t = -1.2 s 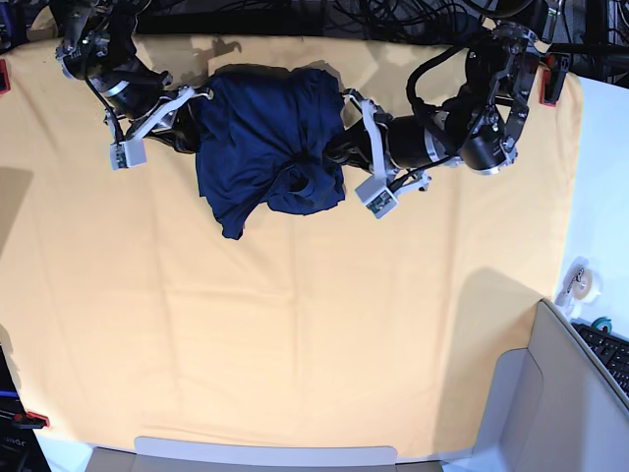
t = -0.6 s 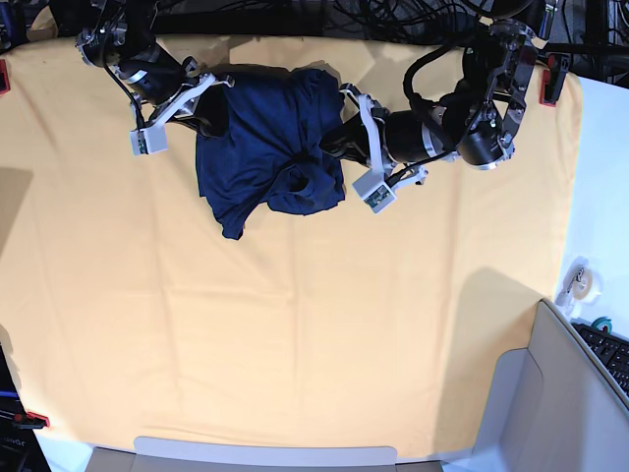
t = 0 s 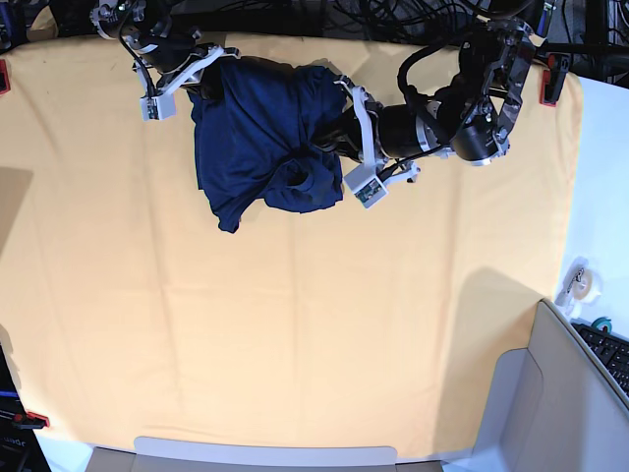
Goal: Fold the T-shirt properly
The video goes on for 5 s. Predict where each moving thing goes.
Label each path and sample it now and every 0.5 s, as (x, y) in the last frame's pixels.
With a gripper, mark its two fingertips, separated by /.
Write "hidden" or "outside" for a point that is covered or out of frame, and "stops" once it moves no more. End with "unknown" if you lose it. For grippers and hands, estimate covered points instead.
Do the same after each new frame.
robot's left gripper: (318, 139)/(317, 139) (287, 143)/(287, 142) (288, 154)/(288, 153) (336, 217)/(336, 216) (372, 232)/(372, 231) (395, 224)/(394, 223) (470, 195)/(469, 194) (526, 119)/(525, 119) (499, 54)/(498, 54) (445, 4)/(444, 4) outside
robot's right gripper: (223, 84)/(223, 84) (221, 83)/(221, 83) (222, 83)/(222, 83) (223, 83)/(223, 83) (217, 102)/(217, 102) (201, 172)/(201, 172) (158, 162)/(157, 162) (148, 68)/(148, 68) outside outside outside

